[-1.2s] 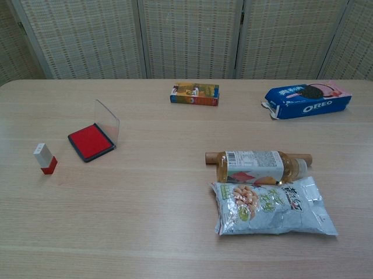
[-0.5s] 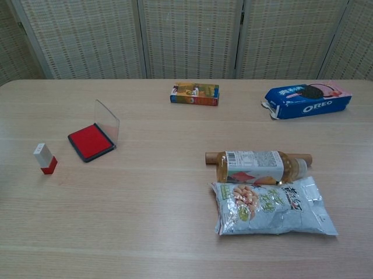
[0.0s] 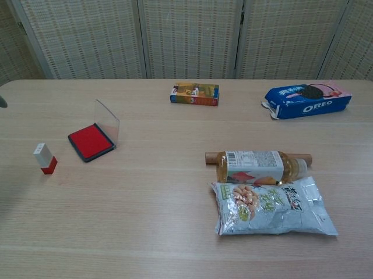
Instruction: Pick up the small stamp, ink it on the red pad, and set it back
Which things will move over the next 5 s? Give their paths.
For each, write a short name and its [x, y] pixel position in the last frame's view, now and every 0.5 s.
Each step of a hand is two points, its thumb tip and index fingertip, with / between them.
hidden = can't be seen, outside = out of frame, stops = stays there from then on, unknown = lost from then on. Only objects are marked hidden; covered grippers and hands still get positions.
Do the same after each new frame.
small white and red stamp: [45, 159] [45, 159] [45, 159] [45, 159] [45, 159] [45, 160] [45, 160] [45, 143] [56, 130] [74, 127] [83, 130]
robot hand: [0, 145]/[6, 106] [22, 156]/[45, 121] [32, 162]/[52, 132] [32, 163]/[47, 139] [33, 165]/[47, 144] [37, 165]/[46, 147] [39, 164]/[46, 148] [39, 147]/[44, 131] [50, 134]/[54, 118] [70, 130]/[74, 115] [79, 132]/[83, 119]

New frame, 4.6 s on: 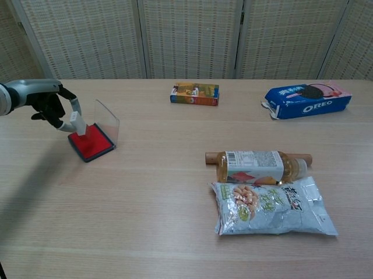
small white and red stamp: [80, 127] [84, 132] [87, 136] [87, 137] [88, 130] [72, 132] [55, 141] [56, 151] [58, 155] [60, 157] [60, 160]
robot hand: [75, 129]/[79, 115] [80, 134]/[84, 120] [84, 138]/[88, 124] [84, 140]/[87, 126] [83, 133]/[88, 119] [67, 136]/[72, 120] [49, 145]/[55, 130] [51, 155]/[57, 140] [53, 159]/[58, 144] [54, 161]/[60, 146] [50, 168]/[65, 142]

